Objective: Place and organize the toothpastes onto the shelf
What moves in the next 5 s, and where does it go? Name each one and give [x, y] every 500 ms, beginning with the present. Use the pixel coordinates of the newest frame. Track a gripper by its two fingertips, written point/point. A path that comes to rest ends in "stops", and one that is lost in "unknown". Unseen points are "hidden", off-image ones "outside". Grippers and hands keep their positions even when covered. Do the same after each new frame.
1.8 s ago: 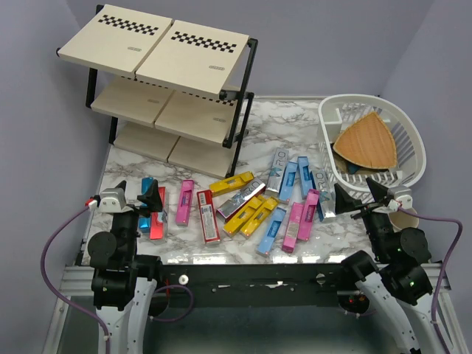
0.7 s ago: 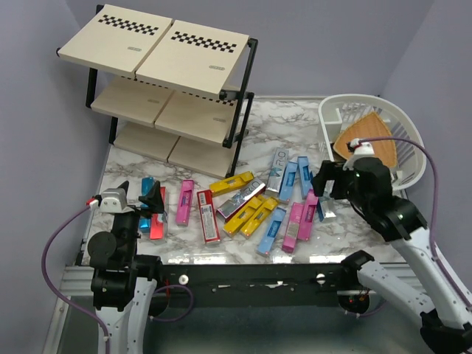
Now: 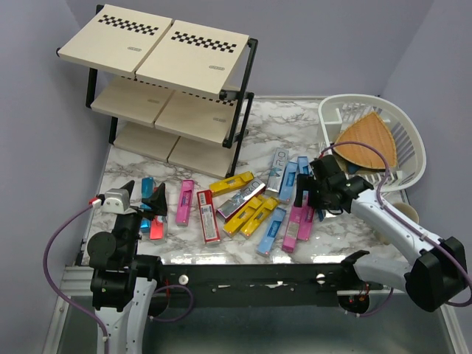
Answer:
pink toothpaste box: [308, 215] [308, 215] [309, 215] [310, 215] [308, 208] [305, 201] [303, 202] [302, 200] [300, 199] [299, 197] [295, 196]
robot's left gripper: [134, 180]/[163, 182] [137, 180]/[166, 183] [140, 180]/[169, 184] [166, 170]/[190, 178] [210, 173]/[229, 182] [260, 201]/[281, 219] [296, 220]/[318, 238] [288, 212]/[314, 223] [287, 216]/[310, 226] [286, 215]/[303, 222] [287, 216]/[297, 220]
robot's right gripper: [296, 203]/[321, 205] [301, 196]/[320, 201] [305, 197]/[316, 200] [310, 196]/[320, 199] [306, 184]/[317, 187] [302, 182]/[313, 185] [299, 185]/[310, 188] [299, 185]/[309, 188] [298, 183]/[308, 187] stops

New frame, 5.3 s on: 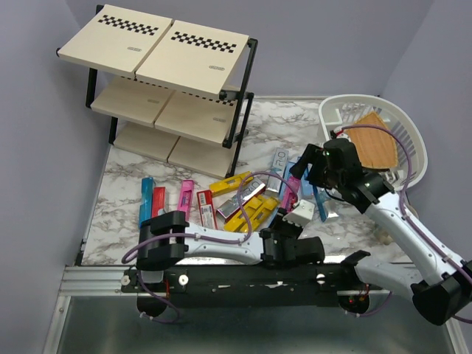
pink toothpaste box: [290, 196] [235, 190] [177, 169] [160, 154] [145, 146] [136, 141] stops
robot's left gripper: [278, 217]/[288, 221] [229, 208]/[239, 210] [174, 186]/[185, 184] [149, 167]/[159, 166] [134, 156]/[144, 156] [128, 153]/[137, 153] [127, 146]/[135, 147] [122, 144]/[138, 147] [111, 146]/[134, 146] [113, 162]/[129, 146] [127, 172]/[134, 153]
robot's right gripper: [291, 169]/[311, 176] [302, 179]/[325, 180] [299, 182]/[321, 179] [294, 188]/[315, 181] [289, 195]/[308, 185] [287, 196]/[306, 185] [283, 197]/[303, 186] stops

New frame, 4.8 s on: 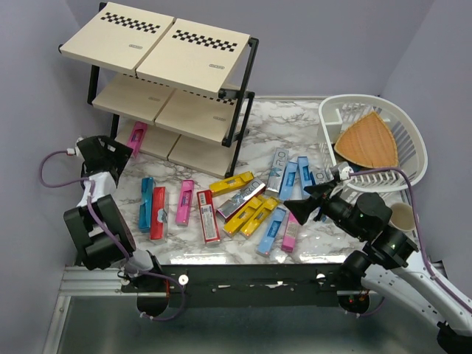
robot's left gripper: [121, 167]/[130, 148] [129, 163]/[134, 145] [126, 147]/[130, 132] [126, 145]/[130, 129] [129, 158]/[142, 139] [167, 181]/[190, 172] [171, 211]/[194, 204] [171, 217]/[192, 211] [178, 219]/[192, 216] [187, 216]/[197, 215] [184, 191]/[193, 191]
robot's right gripper: [285, 200]/[304, 187] [283, 199]/[302, 187] [281, 199]/[301, 188] [281, 199]/[301, 188] [280, 200]/[300, 189] [278, 204]/[296, 192] [275, 207]/[293, 194] [273, 209]/[290, 195] stops

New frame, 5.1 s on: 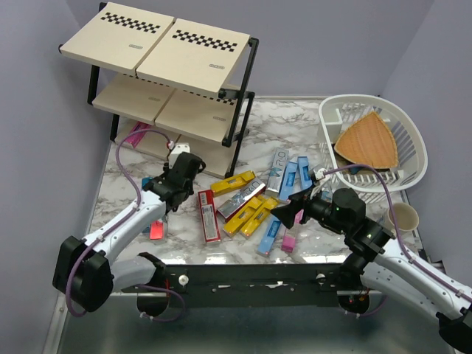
robot's left gripper: [176, 186]/[185, 186] [152, 166]/[161, 166] [145, 161]/[153, 163] [145, 154]/[152, 157] [138, 150]/[158, 157] [132, 156]/[155, 157] [135, 168]/[153, 154] [142, 159]/[151, 141] [141, 162]/[149, 145] [146, 164]/[151, 148] [148, 162]/[152, 148]
robot's right gripper: [271, 210]/[288, 197] [271, 213]/[287, 198] [272, 213]/[287, 198] [270, 213]/[287, 198] [270, 213]/[287, 199] [271, 212]/[288, 198] [272, 208]/[292, 196] [275, 175]/[299, 167] [276, 167]/[300, 157] stops

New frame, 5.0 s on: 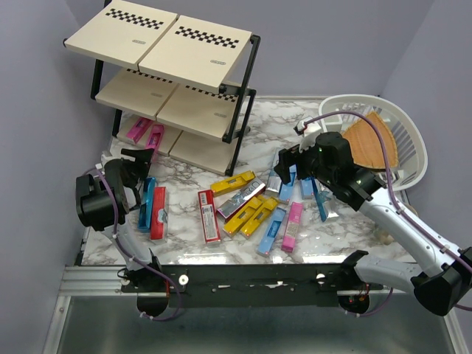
pink toothpaste box: [154, 140] [154, 140] [151, 136] [149, 133] stops
robot's left gripper: [148, 162]/[152, 148] [149, 158]/[150, 148] [140, 151]/[141, 144] [140, 147]/[141, 137] [141, 154]/[143, 138] [138, 153]/[141, 138] [135, 144]/[137, 130] [135, 142]/[137, 128] [135, 146]/[138, 130] [131, 157]/[141, 142] [146, 156]/[169, 149]
robot's right gripper: [276, 167]/[298, 155] [276, 167]/[298, 155] [276, 166]/[299, 153] [276, 164]/[299, 152] [277, 165]/[299, 152] [277, 164]/[300, 151] [277, 165]/[300, 151] [277, 165]/[300, 151] [278, 168]/[301, 155] [280, 185]/[304, 177] [283, 203]/[308, 203]

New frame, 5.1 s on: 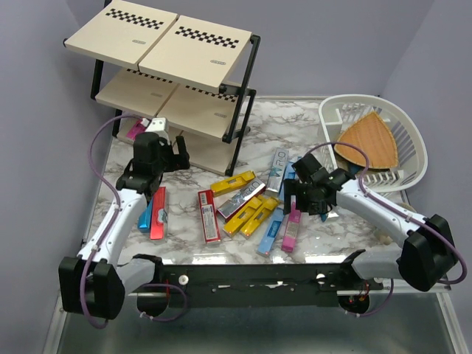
pink toothpaste box: [292, 227] [292, 227] [293, 228] [290, 218] [280, 201] [272, 198] [271, 202] [271, 207] [272, 210] stops
robot's left gripper: [163, 156]/[187, 155] [167, 166]/[192, 167] [172, 168]/[197, 170] [191, 163]/[213, 173] [230, 165]/[245, 188] [250, 171]/[255, 198] [254, 170]/[256, 197] [259, 177]/[257, 201] [259, 185]/[257, 200] [257, 189]/[256, 202] [249, 201]/[249, 211]
robot's right gripper: [285, 212]/[309, 213] [286, 221]/[308, 224] [283, 231]/[302, 233] [287, 232]/[298, 233] [273, 204]/[281, 201] [269, 207]/[275, 203] [269, 211]/[274, 207] [267, 216]/[271, 212] [268, 217]/[272, 214] [265, 218]/[272, 213] [261, 206]/[273, 198]

